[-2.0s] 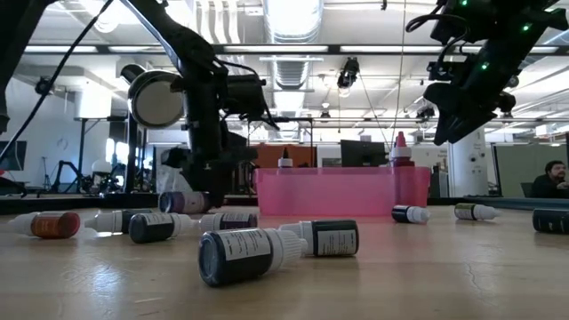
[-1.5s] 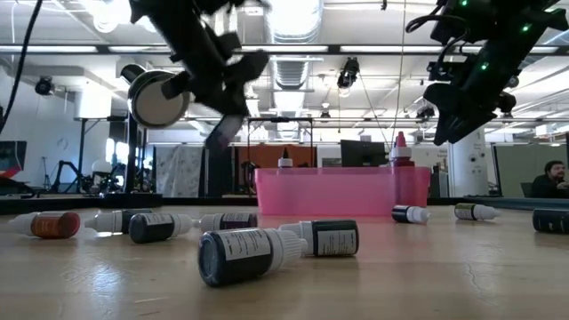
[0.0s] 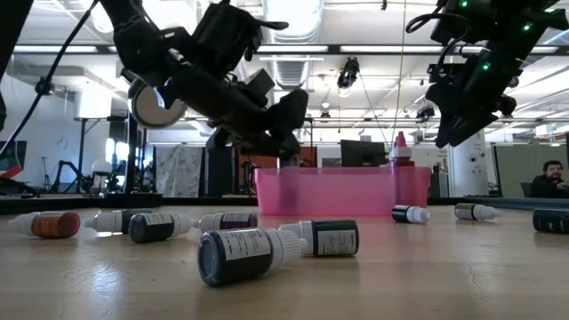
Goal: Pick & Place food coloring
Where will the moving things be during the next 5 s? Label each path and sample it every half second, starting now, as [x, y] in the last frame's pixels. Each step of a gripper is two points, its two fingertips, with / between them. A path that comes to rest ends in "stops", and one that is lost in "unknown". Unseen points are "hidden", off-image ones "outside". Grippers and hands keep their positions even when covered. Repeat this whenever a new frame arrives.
large purple food coloring bottle: [288, 169] [283, 173] [278, 178] [277, 173] [276, 165] [271, 173] [269, 177] [274, 177] stops
robot's left gripper: [289, 154]/[298, 151] [280, 160]/[289, 158] [274, 161]/[284, 157] [282, 144]/[291, 141] [281, 139]/[289, 138] [273, 151]/[281, 150] [270, 158]/[278, 157] [271, 153]/[285, 151] [251, 130]/[263, 124] [175, 146]/[170, 139] [170, 157]/[167, 153]
robot's right gripper: [439, 147]/[451, 146] [439, 147]/[451, 146] [438, 147]/[450, 146] [438, 149]/[451, 147] [437, 151]/[450, 149] [437, 141]/[451, 141] [438, 142]/[451, 142] [441, 144]/[454, 143] [441, 144]/[455, 143] [442, 147]/[454, 146] [522, 157]/[524, 167]

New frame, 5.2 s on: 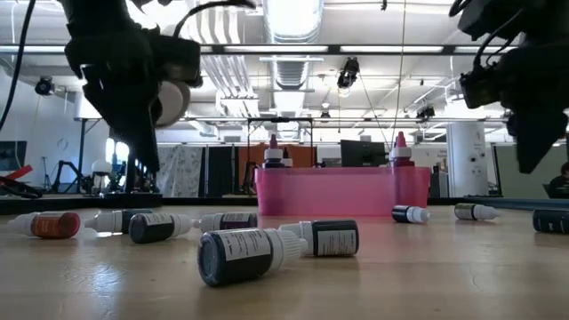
small yellow-brown dropper bottle: [476, 212] [476, 212] [476, 212] [476, 212] [476, 212] [476, 210] [399, 132] hidden hidden hidden hidden
robot's left gripper: [158, 171]/[156, 168] [153, 137]/[152, 123] [132, 110]/[129, 85] [129, 109]/[125, 85] [130, 109]/[127, 84] [130, 109]/[127, 84] [129, 111]/[126, 86] [128, 113]/[126, 88] [129, 114]/[126, 91] [130, 115]/[128, 92] [133, 116]/[131, 94]
robot's right gripper: [523, 162]/[526, 172] [492, 188]/[509, 194] [489, 206]/[508, 207] [479, 210]/[500, 210] [478, 217]/[492, 217] [479, 216]/[484, 216] [376, 110]/[380, 114] [339, 69]/[353, 80] [499, 98]/[509, 111] outside outside

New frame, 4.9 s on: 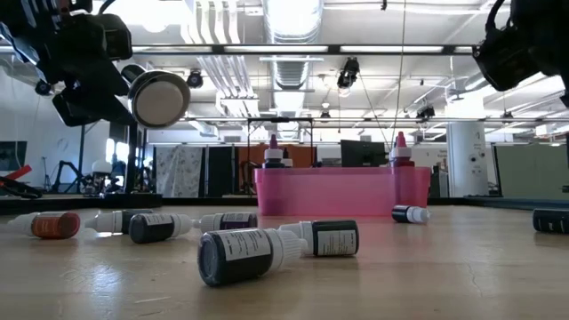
small black dropper bottle: [557, 221] [557, 221] [557, 221] [555, 220] [470, 158] hidden hidden hidden hidden hidden hidden
robot's left gripper: [132, 115]/[130, 93] [137, 116]/[137, 96] [137, 116]/[137, 96] [136, 116]/[137, 95] [135, 118]/[136, 97] [135, 117]/[136, 96] [135, 117]/[137, 96] [140, 118]/[142, 98] [140, 118]/[142, 99] [137, 123]/[140, 104] [137, 123]/[140, 104]
robot's right gripper: outside outside outside [567, 233]/outside [493, 191]/[495, 192] [349, 84]/[358, 92] [431, 90]/[446, 104] outside outside outside [436, 140]/[442, 145]

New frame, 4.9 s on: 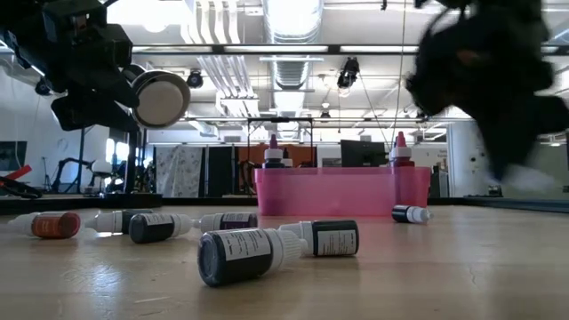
small dark dropper bottle: [518, 176] [394, 197] [343, 207] stops
small dark blue dropper bottle: [411, 214] [411, 214] [411, 214] [411, 214] [410, 214] [385, 176] [349, 119] hidden hidden hidden hidden
small orange dropper bottle: [44, 225] [44, 225] [44, 225] [44, 225] [44, 225] [44, 225] [44, 225] [44, 225] [44, 225] [48, 223] [56, 219]
robot's left gripper: [137, 123]/[140, 104] [137, 123]/[141, 103] [137, 123]/[141, 103] [138, 123]/[141, 103] [136, 123]/[139, 103] [136, 123]/[140, 103] [136, 123]/[140, 103] [133, 123]/[137, 101] [71, 158]/[43, 136] [62, 216]/[17, 213] [75, 233]/[38, 240]
robot's right gripper: [500, 179]/[505, 183] [356, 71]/[364, 80] [412, 100]/[430, 110] [425, 177]/[449, 181] [407, 211]/[428, 211] [407, 217]/[413, 217] [320, 72]/[330, 78] [329, 66]/[345, 76] [376, 103]/[390, 109] [389, 97]/[405, 105] [405, 101]/[424, 107]

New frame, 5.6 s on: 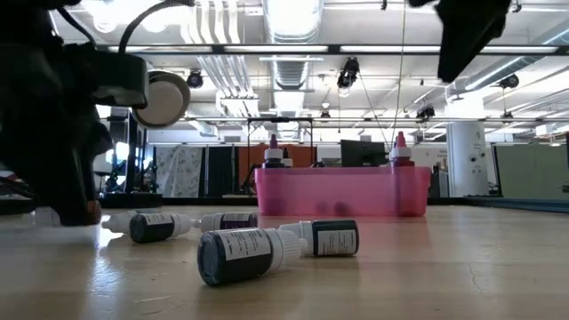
small orange dropper bottle: [66, 214] [208, 67] [286, 84] hidden hidden hidden hidden hidden hidden hidden hidden
small dark green dropper bottle: [132, 221] [134, 221] [134, 221] [134, 221] [134, 221] [134, 221] [134, 221] [198, 155] hidden hidden hidden
robot's left gripper: [86, 225]/[82, 225] [219, 75]/[223, 72] [291, 88]/[296, 84] [266, 87]/[277, 78] [164, 137]/[183, 131] [135, 182]/[167, 167] [127, 241]/[161, 236] [150, 232]/[154, 231] [293, 76]/[298, 74] [281, 68]/[295, 59] [199, 140]/[221, 125]
robot's right gripper: [443, 80]/[446, 83] [463, 63]/[467, 67] [444, 66]/[448, 73] [444, 66]/[448, 72] [439, 73]/[444, 79] [446, 78]/[450, 83] [450, 80]/[453, 85] [451, 82]/[454, 87] [451, 83]/[455, 88] [453, 85]/[458, 90] [456, 92]/[460, 96]

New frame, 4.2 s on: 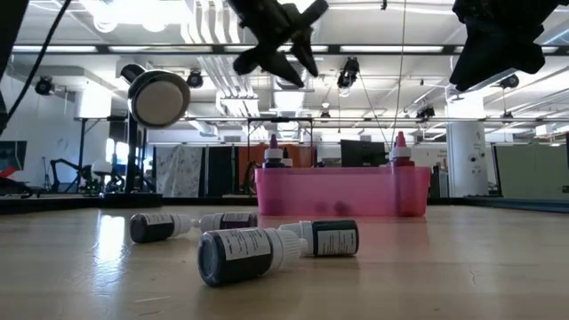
small black dropper bottle: [161, 227] [161, 227] [161, 227] [161, 227] [148, 225] [228, 143] [292, 78] hidden hidden hidden hidden
robot's left gripper: [304, 83]/[314, 77] [236, 89]/[248, 81] [168, 172]/[194, 159] [163, 200]/[192, 187] [153, 242]/[177, 239] [171, 221]/[176, 220] [316, 87]/[319, 85] [312, 98]/[328, 89] [256, 101]/[262, 85] [221, 191]/[207, 198] [217, 228]/[199, 237]
robot's right gripper: [453, 85]/[457, 89] [454, 88]/[458, 93] [459, 93]/[463, 98] [463, 95]/[466, 99] [464, 97]/[467, 101] [466, 102]/[471, 106] [465, 100]/[469, 105] [465, 100]/[470, 105] [446, 85]/[443, 93] [443, 106]/[439, 116] [402, 102]/[402, 113]

